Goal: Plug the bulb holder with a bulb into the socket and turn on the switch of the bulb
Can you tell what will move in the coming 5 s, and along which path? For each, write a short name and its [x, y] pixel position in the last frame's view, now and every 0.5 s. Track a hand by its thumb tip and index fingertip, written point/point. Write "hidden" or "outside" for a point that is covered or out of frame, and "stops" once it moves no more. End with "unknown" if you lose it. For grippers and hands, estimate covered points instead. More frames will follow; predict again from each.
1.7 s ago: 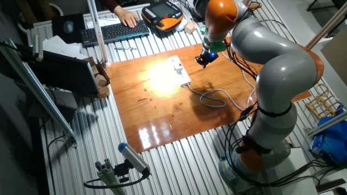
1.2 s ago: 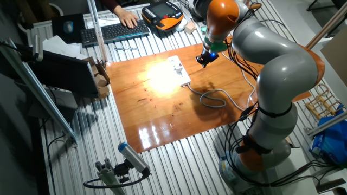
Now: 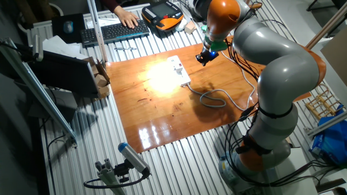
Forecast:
human hand: [139, 19]/[138, 25] [139, 19]/[138, 25] [139, 19]/[138, 25] [139, 19]/[138, 25] [139, 19]/[138, 26] [139, 19]/[138, 26] [139, 19]/[137, 26] [138, 19]/[137, 25] [115, 18]/[110, 23] [81, 20]/[73, 21] [73, 27]/[69, 29]

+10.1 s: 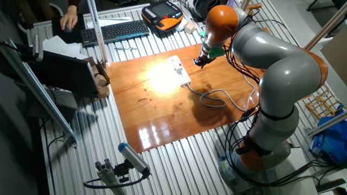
human hand: [73, 27]/[69, 29] [73, 27]/[69, 29] [73, 27]/[69, 29] [75, 26]/[70, 28] [87, 24]/[82, 27] [131, 19]/[129, 25] [139, 18]/[138, 25] stops

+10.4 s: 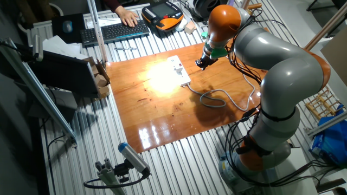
human hand: [138, 17]/[137, 24] [129, 16]/[127, 21] [119, 15]/[115, 18] [123, 12]/[121, 16] [125, 10]/[124, 14] [126, 11]/[124, 15] [126, 11]/[124, 16] [123, 13]/[121, 18] [121, 15]/[118, 20] [131, 16]/[130, 22] [139, 19]/[138, 26]

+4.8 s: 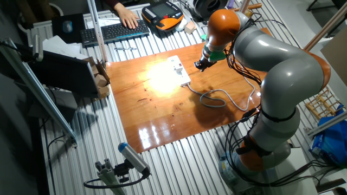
human hand: [139, 19]/[138, 26] [139, 19]/[137, 26] [136, 16]/[136, 23] [135, 15]/[135, 21] [133, 15]/[133, 19] [127, 13]/[125, 18] [123, 15]/[121, 20] [125, 14]/[124, 20] [127, 13]/[127, 18] stops

